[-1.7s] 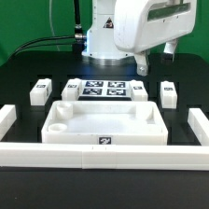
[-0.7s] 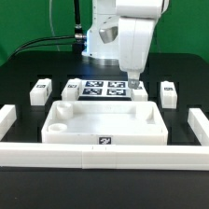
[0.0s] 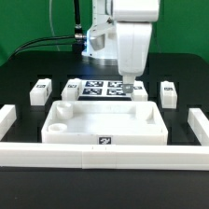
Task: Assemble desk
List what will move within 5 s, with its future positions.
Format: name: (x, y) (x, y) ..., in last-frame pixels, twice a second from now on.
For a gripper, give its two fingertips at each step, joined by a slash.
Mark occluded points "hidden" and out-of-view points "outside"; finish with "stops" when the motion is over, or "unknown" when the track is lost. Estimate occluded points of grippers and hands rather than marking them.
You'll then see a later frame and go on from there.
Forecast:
white square tabletop: (104, 125) (104, 125) (104, 125) (104, 125) (104, 127) (112, 129) (130, 131) (141, 133) stops
gripper: (125, 92)/(122, 80) (117, 104)/(115, 92) (123, 117)/(123, 103) (122, 117)/(122, 105) (122, 111)/(122, 110) (124, 112)/(124, 111) (150, 116)/(150, 115) (152, 117)/(151, 114) (153, 109)/(154, 95) (161, 94)/(169, 84) (158, 94)/(170, 84)

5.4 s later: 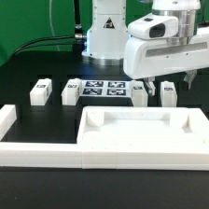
white table leg: (169, 94) (169, 94) (169, 94) (169, 94) (169, 94) (169, 94) (170, 94) (172, 94) (174, 83) (176, 69) (179, 69)
gripper: (157, 95)/(183, 90) (157, 94)/(186, 90) (160, 87)/(190, 87) (160, 87)/(189, 87) (159, 91)/(188, 89) (157, 94)/(186, 92) (158, 97)/(184, 96) (165, 96)/(178, 96) (169, 77)/(182, 76) (172, 79)/(185, 77) (176, 64)/(191, 63)

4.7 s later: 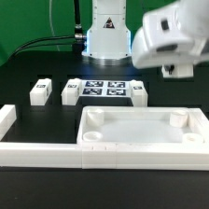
white table leg: (177, 66) (180, 70) (185, 73) (190, 74) (197, 76) (194, 84) (199, 92) (198, 100) (195, 104) (195, 105) (195, 106)
gripper: (173, 69)/(187, 67) (177, 66)/(192, 65) (178, 57)/(194, 56) (184, 64)/(200, 62) (188, 64)/(204, 62) (186, 72)/(202, 71) (194, 78)/(207, 77) (193, 87)/(207, 86) (189, 92)/(204, 90) (190, 93)/(205, 92) (183, 78)/outside

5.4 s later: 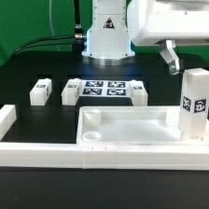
white square tabletop: (139, 132) (139, 132) (139, 132) (139, 132) (140, 130) (141, 129) (141, 128) (141, 128) (141, 128) (140, 127) (140, 126)
gripper: (183, 72)/outside (180, 85)/outside (180, 88)/outside (178, 88)/outside (186, 86)/(202, 82) (185, 84)/(205, 83) (197, 82)/outside (185, 81)/outside (183, 82)/outside (185, 85)/outside (191, 84)/(206, 81)

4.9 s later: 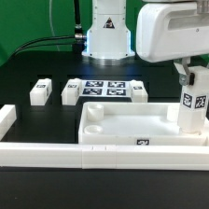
white table leg: (194, 103) (192, 103) (190, 103) (185, 102) (188, 102) stops
gripper: (192, 84)/(206, 81) (184, 84)/(203, 83) (184, 83)/(202, 84) (182, 81)/(195, 83) (186, 80)/(201, 85) (182, 81)/outside (177, 81)/outside (175, 84)/outside (181, 85)/(203, 83) (183, 85)/(201, 84) (178, 84)/(196, 85)

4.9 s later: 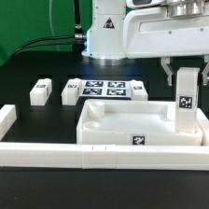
white table leg: (187, 102) (188, 102) (190, 102) stops
gripper: (179, 84)/(198, 84) (184, 83)/(199, 85) (185, 82)/(207, 86) (176, 84)/outside (173, 85)/outside (177, 85)/outside (186, 84)/(202, 83) (184, 83)/(202, 84) (188, 81)/(202, 84) (189, 81)/(201, 84) (178, 80)/outside

